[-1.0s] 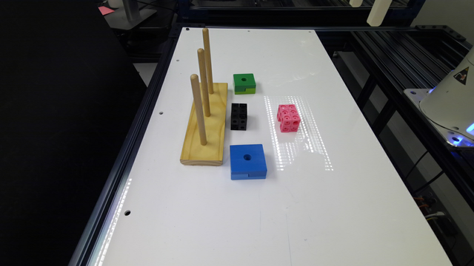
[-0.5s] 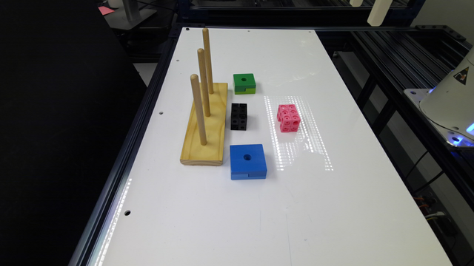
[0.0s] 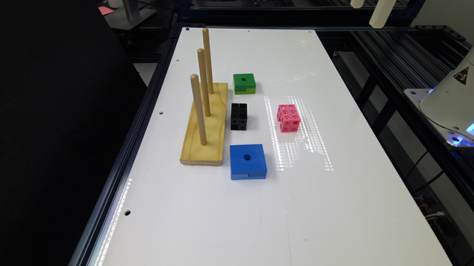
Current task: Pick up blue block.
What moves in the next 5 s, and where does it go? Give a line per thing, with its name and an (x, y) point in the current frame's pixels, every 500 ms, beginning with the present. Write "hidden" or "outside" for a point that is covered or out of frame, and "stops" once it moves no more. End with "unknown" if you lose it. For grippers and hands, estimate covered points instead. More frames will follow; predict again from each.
gripper: (364, 13) (360, 19) (352, 24) (340, 31) (336, 31) (316, 39) (303, 40) (290, 59) (285, 68) (280, 89) (275, 91)

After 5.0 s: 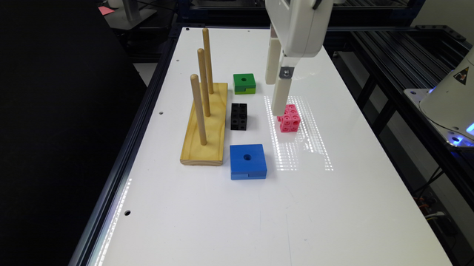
blue square block with hole: (248, 162) (248, 162) (248, 162) (248, 162) (248, 162) (248, 162) (248, 162) (248, 161) (248, 158) (249, 145) (250, 134)
gripper: (275, 91) (270, 104) (266, 115) (259, 127) (255, 131) (250, 143) (251, 149) (247, 155) (248, 154) (248, 142) (251, 125)

